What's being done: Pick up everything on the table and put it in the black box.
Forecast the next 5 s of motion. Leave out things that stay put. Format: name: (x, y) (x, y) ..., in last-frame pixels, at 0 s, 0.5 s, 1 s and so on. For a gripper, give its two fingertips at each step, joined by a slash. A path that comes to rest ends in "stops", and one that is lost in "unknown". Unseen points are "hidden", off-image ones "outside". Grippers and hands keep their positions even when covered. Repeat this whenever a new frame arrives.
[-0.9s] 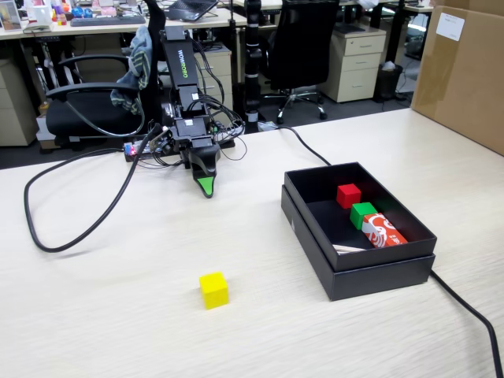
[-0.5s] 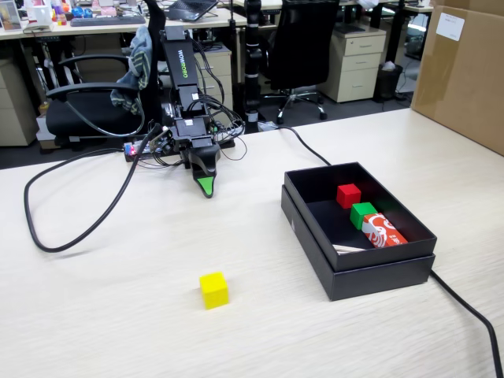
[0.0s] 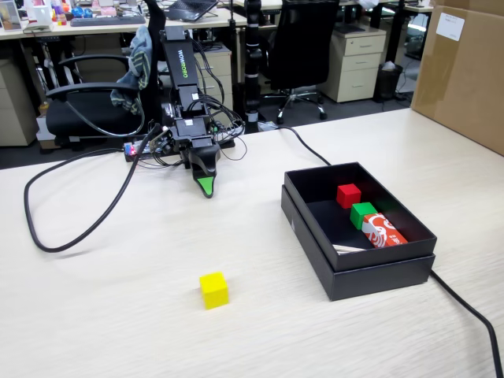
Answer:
yellow cube: (214, 291) (214, 291) (214, 291) (214, 291) (214, 291) (214, 291) (213, 281) (238, 226) (305, 125) (318, 172) (319, 203)
black robot gripper: (209, 196)/(212, 175) (209, 196)/(212, 175) (209, 197)/(213, 178) (210, 203)/(216, 195) (209, 226)/(215, 233) (206, 258)/(211, 282) (207, 264)/(210, 290) (232, 228)/(239, 241) (295, 139)/(313, 133) (311, 180)/(327, 184) (313, 204)/(330, 211)

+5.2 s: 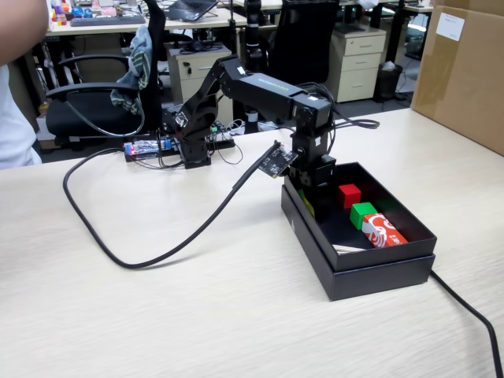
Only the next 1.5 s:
black robot gripper: (310, 209)/(329, 216) (278, 141)/(301, 127) (217, 170)/(224, 159) (209, 191)/(216, 173)

